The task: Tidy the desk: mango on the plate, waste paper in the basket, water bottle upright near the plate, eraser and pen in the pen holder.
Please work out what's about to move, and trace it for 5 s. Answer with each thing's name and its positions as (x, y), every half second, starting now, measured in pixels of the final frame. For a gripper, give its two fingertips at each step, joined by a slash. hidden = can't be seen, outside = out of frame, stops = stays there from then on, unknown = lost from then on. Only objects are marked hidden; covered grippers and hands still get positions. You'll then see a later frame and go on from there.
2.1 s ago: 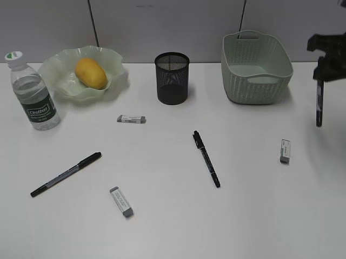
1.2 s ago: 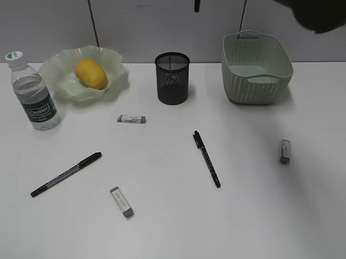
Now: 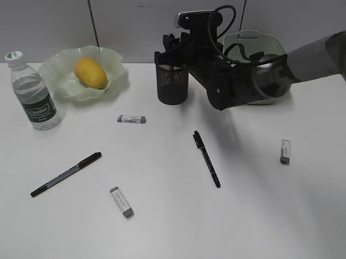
robot's left gripper: outside outside outside outside outside outside outside outside (57, 125)/(77, 139) (79, 146)/(94, 159) (84, 157)/(93, 165)
robot's right gripper: (166, 41)/(182, 38) (166, 32)/(188, 28) (222, 90)/(243, 80) (280, 131)/(303, 118) outside outside stops

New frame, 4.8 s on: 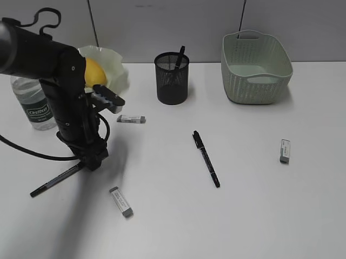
black marker pen: (66, 174) (66, 174) (65, 176) (101, 107) (135, 52) (159, 31) (166, 62) (172, 68) (177, 73) stops
robot's left gripper: (82, 154)/(95, 166) (83, 159)/(91, 167) (84, 161)/(88, 165) (104, 98)/(109, 101) (141, 1)/(148, 1) (156, 2)/(162, 2) (158, 31)/(166, 31) (161, 14)/(183, 14) (136, 36)/(159, 45) (69, 86)/(91, 99) outside

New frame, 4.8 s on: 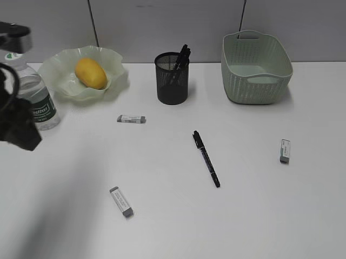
robot's left gripper: (12, 130)/(38, 140) outside outside stops
robot's right gripper: outside outside outside outside outside outside outside (291, 153)/(326, 142) (214, 121)/(243, 115) (199, 146)/(225, 141) (190, 143)/(212, 140)

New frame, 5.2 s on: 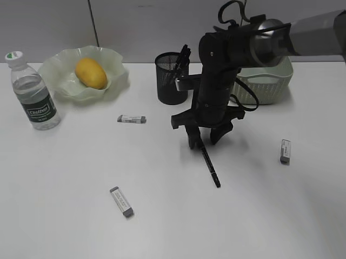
black marker pen: (207, 159) (208, 148) (193, 101) (165, 26) (163, 45) (171, 65) (176, 73) stops
robot's right gripper: (191, 144)/(210, 141) (202, 143)/(208, 141) (180, 75)/(186, 75) outside (157, 22)/(162, 21) (156, 30)/(167, 27) (165, 34)/(184, 31) (211, 65)/(233, 57) (275, 125)/(300, 113) (334, 166)/outside outside

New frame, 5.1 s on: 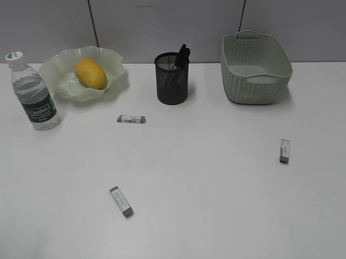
grey eraser with white sleeve: (121, 202) (121, 202) (121, 202) (121, 202) (121, 202) (121, 202) (123, 198) (127, 185) (138, 91) (149, 32) (166, 34)
robot's left gripper: outside outside (74, 111)/(98, 113) (82, 163)/(110, 156) (103, 180)/(129, 171) (108, 194)/(131, 185) (112, 195)/(126, 189) (117, 192)/(125, 190) (132, 97)/(139, 93) (140, 9)/(146, 5) (163, 25)/(169, 24)

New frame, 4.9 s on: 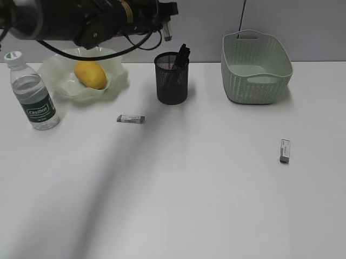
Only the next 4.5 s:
grey eraser with white sleeve: (167, 30) (163, 55) hidden hidden hidden hidden hidden hidden hidden hidden
robot's left gripper: (162, 20)/(168, 18) (158, 45)/(164, 43) (154, 42)/(166, 39) (126, 20)/(141, 20) (90, 56)/(114, 63) (13, 99)/(41, 105) outside outside outside outside
robot's right gripper: outside outside outside outside outside outside outside outside (320, 141)/outside (292, 144)/(318, 144)

